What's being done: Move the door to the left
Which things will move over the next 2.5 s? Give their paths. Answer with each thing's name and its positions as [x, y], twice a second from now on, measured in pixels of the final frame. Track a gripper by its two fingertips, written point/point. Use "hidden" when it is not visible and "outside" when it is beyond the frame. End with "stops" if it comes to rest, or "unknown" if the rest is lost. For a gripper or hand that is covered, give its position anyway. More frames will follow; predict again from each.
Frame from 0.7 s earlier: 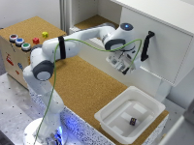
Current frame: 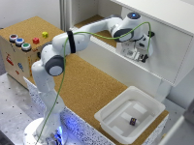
white sliding door with black handle: [151, 44] [151, 44] [151, 44] [151, 44] [150, 43] [145, 41]
gripper: [143, 57]/[132, 53] [148, 53]/[137, 49] [148, 52]/[138, 46] [149, 51]/[139, 45] [146, 50]/[141, 47] [141, 47]/[138, 45]

